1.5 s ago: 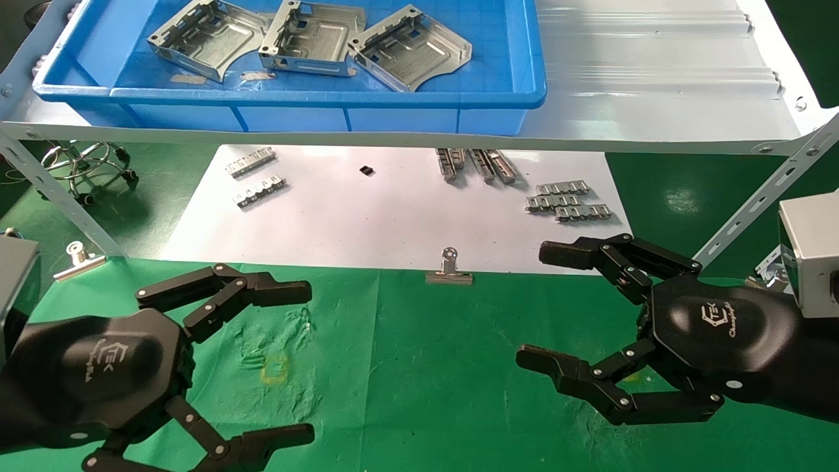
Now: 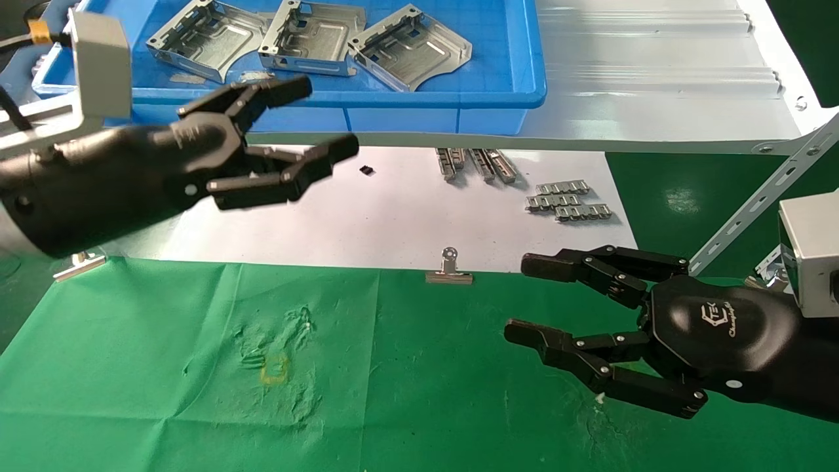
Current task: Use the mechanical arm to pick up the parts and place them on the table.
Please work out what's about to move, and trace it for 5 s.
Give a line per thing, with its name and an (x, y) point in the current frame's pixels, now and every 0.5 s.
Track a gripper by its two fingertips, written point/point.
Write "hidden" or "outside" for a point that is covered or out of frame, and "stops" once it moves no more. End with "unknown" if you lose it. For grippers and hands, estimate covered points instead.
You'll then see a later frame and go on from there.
stamped silver metal bracket: (312, 37) (312, 37) (312, 37) (314, 37) (316, 39) (317, 42) hidden (313, 7) (328, 168) (304, 257) (280, 346)
robot's left gripper: (336, 174)/(302, 117) (314, 48)/(268, 19) (297, 30)/(248, 6) (289, 47)/(244, 28) (281, 54)/(251, 42) (269, 50)/(258, 46) outside outside (281, 150)/(278, 139) (262, 313)/(263, 303) (250, 354)/(252, 345)
robot's right gripper: (479, 335)/(494, 263) (474, 310)/(480, 280) (474, 298)/(476, 291) stops

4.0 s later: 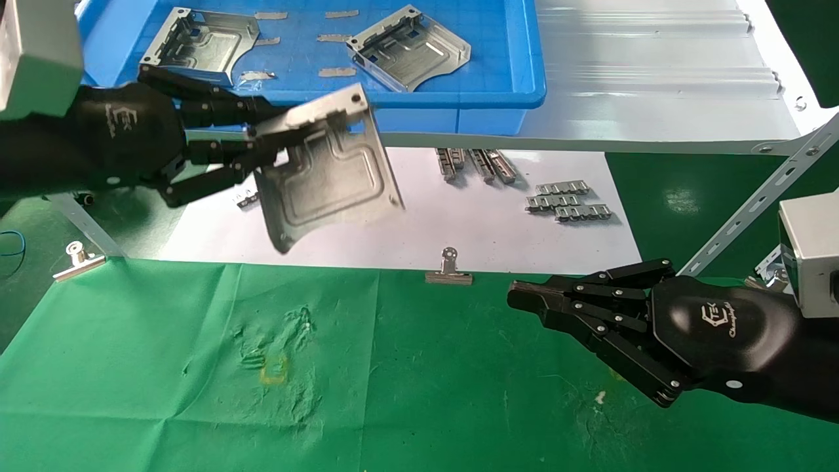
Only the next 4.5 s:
stamped silver metal bracket: (328, 168) (304, 257) (280, 346) (272, 378) (275, 373) stops
robot's left gripper: (281, 150)/(278, 139) (262, 313)/(263, 303) (250, 354)/(252, 345) (252, 353)/(253, 344) (255, 349)/(257, 337) (257, 361)/(260, 327) (273, 380)/(274, 317) (287, 395)/(285, 313) (292, 413)/(291, 317) (283, 442)/(288, 325)
robot's right gripper: (475, 297)/(476, 292) (475, 297)/(476, 292) (475, 297)/(476, 292) (475, 297)/(476, 292) (475, 297)/(476, 292) (475, 297)/(476, 292) (474, 299)/(476, 290) (474, 315)/(482, 276) (480, 338)/(496, 261) (486, 351)/(504, 254)

